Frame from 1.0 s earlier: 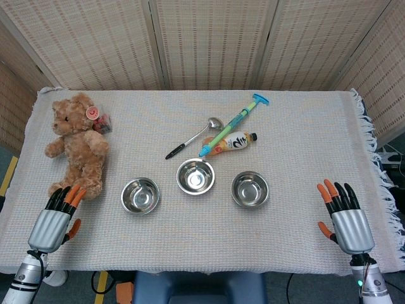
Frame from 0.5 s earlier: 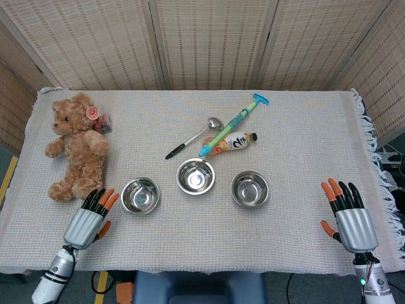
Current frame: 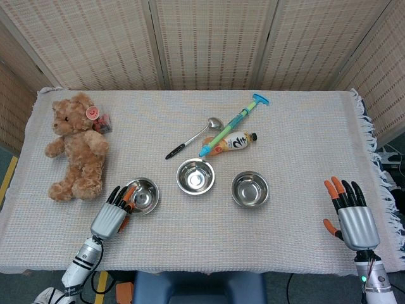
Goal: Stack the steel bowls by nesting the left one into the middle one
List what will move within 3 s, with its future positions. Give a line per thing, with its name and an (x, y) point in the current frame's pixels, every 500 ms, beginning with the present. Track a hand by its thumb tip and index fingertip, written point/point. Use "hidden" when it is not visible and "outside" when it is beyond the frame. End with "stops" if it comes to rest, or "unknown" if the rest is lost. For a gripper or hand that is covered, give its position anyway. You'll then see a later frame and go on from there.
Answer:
steel bowl: (140, 196) (156, 189) (188, 180) (194, 177) stops
steel bowl: (250, 189) (250, 189) (250, 189) (250, 189) (250, 189) (248, 188) (240, 184)
left robot hand: (128, 217)/(133, 207) (145, 209)/(150, 198) (176, 199)/(184, 188) (181, 200)/(195, 182) (149, 205)/(163, 182) (117, 205)/(128, 180) (110, 204)/(120, 178)
right robot hand: (325, 220)/(325, 181) (327, 220)/(329, 180) (332, 216)/(336, 177) (326, 217)/(328, 178) (298, 216)/(290, 182) (261, 207)/(253, 193) (250, 204)/(244, 193)

